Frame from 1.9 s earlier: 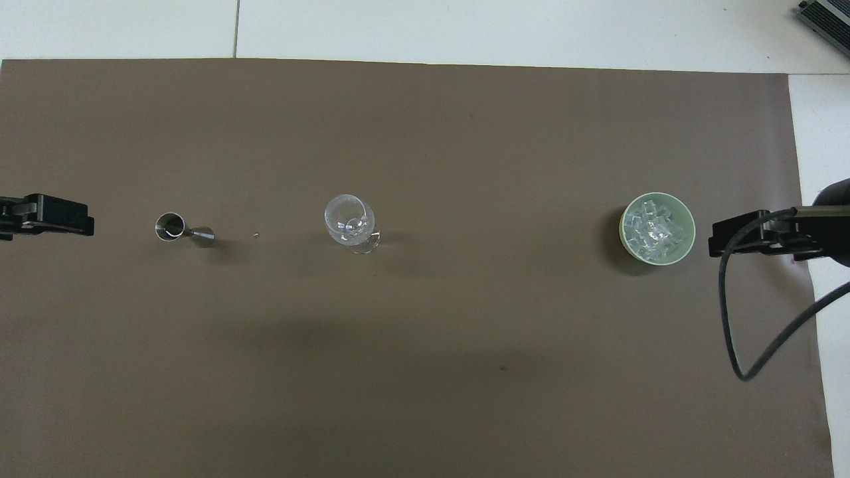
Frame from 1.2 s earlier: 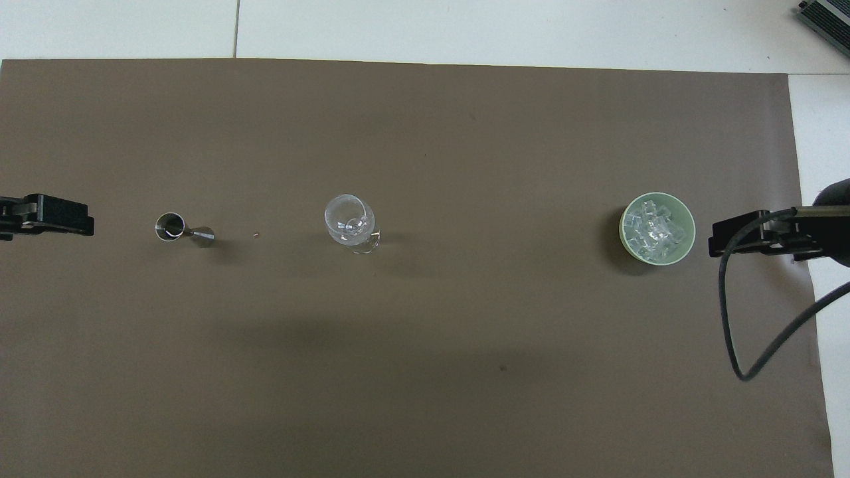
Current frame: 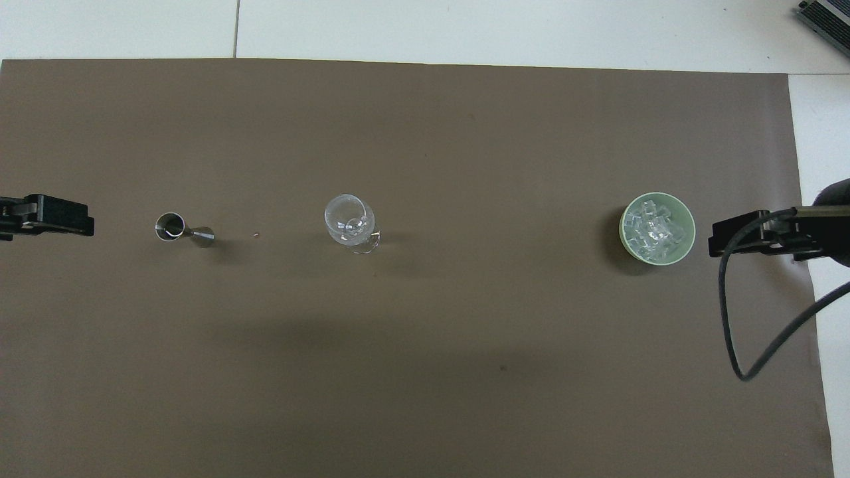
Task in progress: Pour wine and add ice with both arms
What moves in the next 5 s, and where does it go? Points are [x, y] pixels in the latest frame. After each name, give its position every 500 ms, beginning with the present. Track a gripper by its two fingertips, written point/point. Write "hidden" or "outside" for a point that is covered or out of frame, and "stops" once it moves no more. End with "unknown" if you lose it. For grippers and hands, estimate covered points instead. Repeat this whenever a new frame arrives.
robot's left gripper: [86, 226]/[9, 232] [87, 227]/[10, 232] [89, 229]/[13, 235] [100, 227]/[30, 240] [101, 216]/[44, 246] [103, 218]/[61, 263] [93, 222]/[63, 276] [85, 224]/[76, 286] [97, 239]/[110, 293] [100, 244]/[128, 287] [102, 235]/[138, 266]

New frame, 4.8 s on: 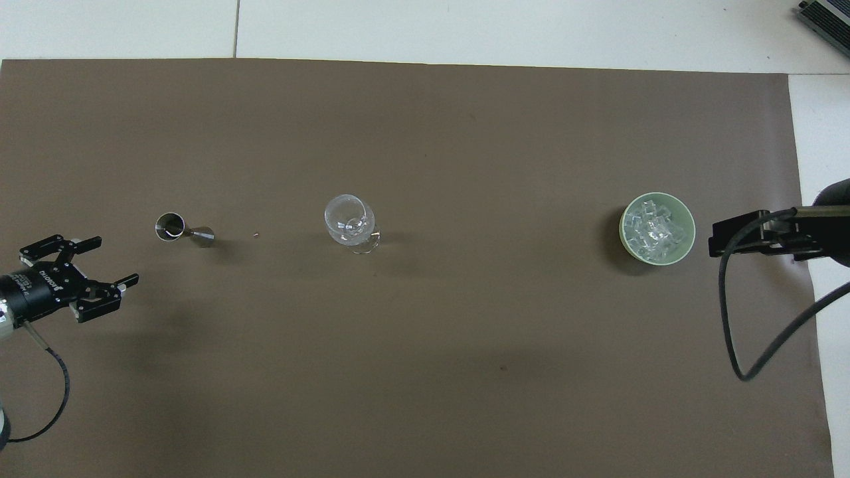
steel jigger: [185, 231] [185, 231] [185, 231] [185, 231] [185, 231] [185, 231] [184, 231] [184, 230] [180, 219] [181, 202] [191, 193]
robot's left gripper: [98, 241]/[133, 275] [119, 232]/[157, 261] [144, 231]/[183, 259] [154, 229]/[193, 255] [161, 221]/[201, 247] [166, 218]/[204, 242] [178, 218]/[201, 232] [187, 221]/[196, 227] [184, 214]/[193, 219] [185, 190]/[195, 196] [212, 183]/[223, 190]

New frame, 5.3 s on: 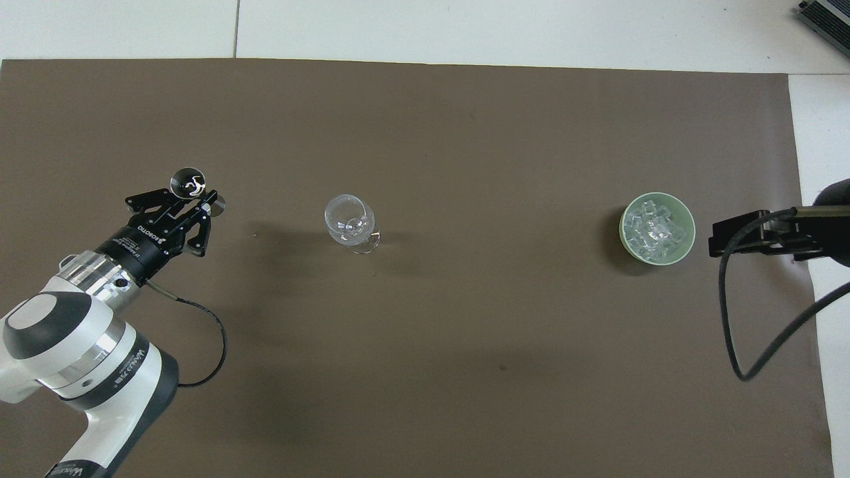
steel jigger: [195, 191] [268, 195] [277, 198] [301, 202] [310, 204] [312, 207] [310, 208] [309, 206] [313, 202] [317, 198] [317, 195]
robot's left gripper: [234, 182]/[245, 189] [271, 185]/[283, 194] [283, 182]/[294, 192] [301, 193]/[310, 203] [302, 191]/[309, 202] [307, 190]/[312, 201] [306, 191]/[310, 202] [304, 191]/[306, 202] [312, 184]/[312, 194] [317, 182]/[316, 192] [317, 179]/[315, 188]

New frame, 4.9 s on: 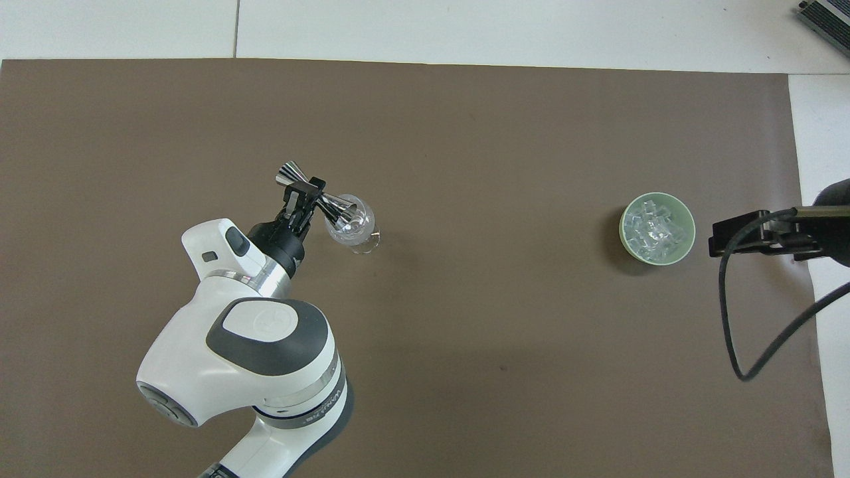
steel jigger: [317, 195] [316, 192] [314, 190] [312, 187] [312, 187] [312, 187] [312, 188] [307, 185] [304, 181] [299, 173] [283, 168]
robot's left gripper: [317, 179]/[315, 189] [316, 178]/[314, 188] [314, 175]/[311, 184] [314, 174]/[310, 183] [314, 174]/[310, 183] [314, 174]/[310, 183] [314, 174]/[311, 183] [308, 173]/[308, 183] [295, 162]/[300, 174] [286, 158]/[295, 169] [262, 152]/[273, 162]

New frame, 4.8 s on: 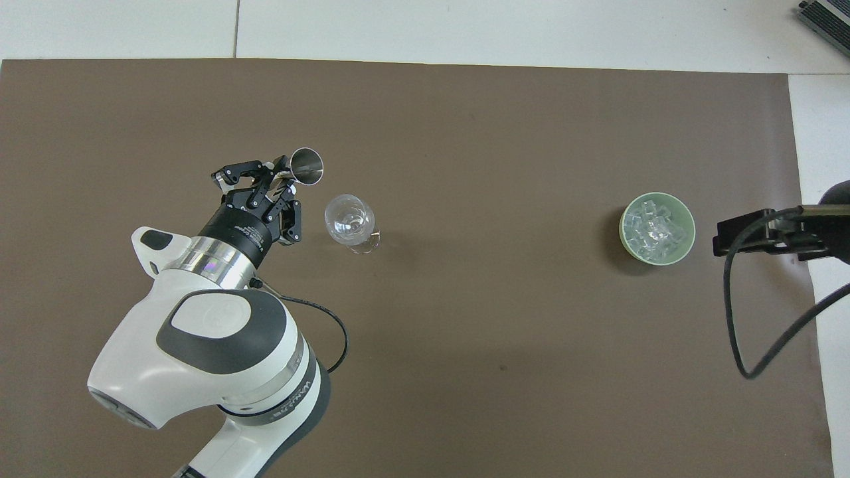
steel jigger: [294, 171] [265, 161] [212, 146] [210, 149] [213, 153] [200, 150] [188, 150] [175, 175] [158, 194] [148, 205] [167, 216]
robot's left gripper: [272, 155]/[283, 165] [248, 149]/[260, 158] [206, 137]/[220, 146] [204, 141]/[218, 150] [202, 134]/[215, 144] [191, 133]/[203, 144] [183, 142]/[195, 152] [175, 166]/[186, 174] [160, 191]/[170, 197] [158, 208]/[167, 214] [182, 214]/[190, 221]
robot's right gripper: [800, 250]/[720, 246] [800, 250]/[720, 246] [800, 248]/[720, 244] [792, 236]/[720, 232] [746, 242]/[685, 238] [706, 223]/[653, 218] [693, 231]/[648, 227] [682, 236]/[646, 234] [679, 229]/[647, 227] [674, 230]/[645, 228] [667, 226]/[655, 225]

